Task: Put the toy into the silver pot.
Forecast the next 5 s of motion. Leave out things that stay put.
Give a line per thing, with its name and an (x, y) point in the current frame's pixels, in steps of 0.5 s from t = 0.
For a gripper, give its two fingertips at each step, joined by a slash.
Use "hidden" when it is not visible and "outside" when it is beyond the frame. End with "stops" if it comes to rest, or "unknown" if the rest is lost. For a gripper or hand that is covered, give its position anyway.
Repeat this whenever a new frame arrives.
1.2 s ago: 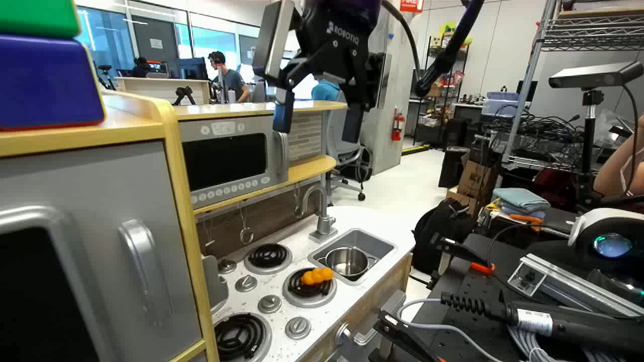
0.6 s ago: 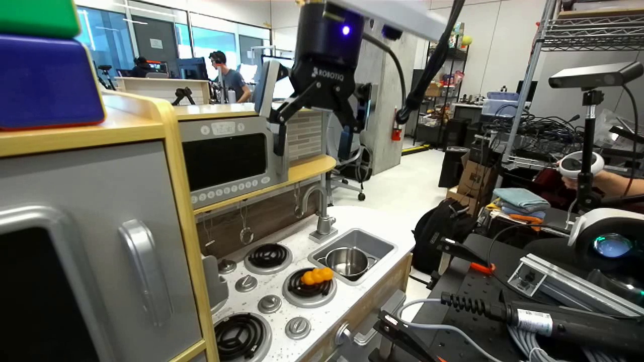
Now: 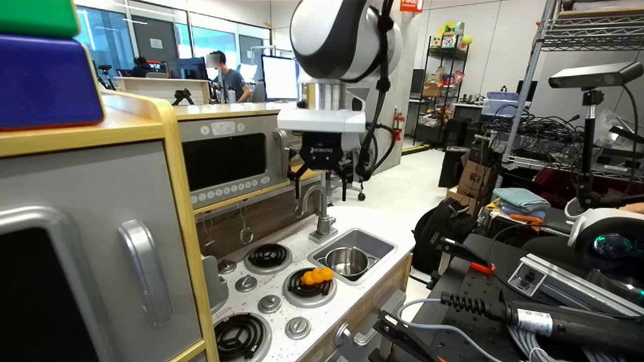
orange toy: (317, 276) (317, 276) (317, 276) (317, 276) (317, 276) (317, 276) (317, 276) (315, 275) (310, 273) (312, 263) (329, 253)
gripper: (343, 198)/(301, 197) (346, 234)/(312, 228) (344, 247)/(315, 236) (341, 248)/(313, 236) (350, 274)/(325, 261) (332, 270)/(310, 253) (330, 271)/(309, 254) (327, 283)/(307, 265) (317, 279)/(307, 269) (315, 273)/(307, 264) (338, 254)/(331, 246)

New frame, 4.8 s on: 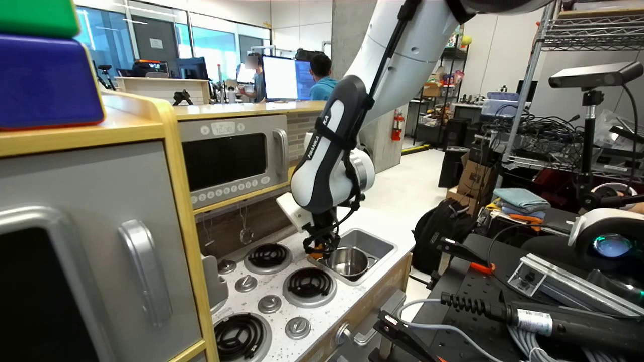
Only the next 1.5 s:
orange toy: (321, 250) (341, 256) (346, 266) (347, 270)
gripper: (327, 257)/(320, 249) (347, 261)/(341, 253) (346, 273)/(341, 265) (350, 277)/(338, 261)

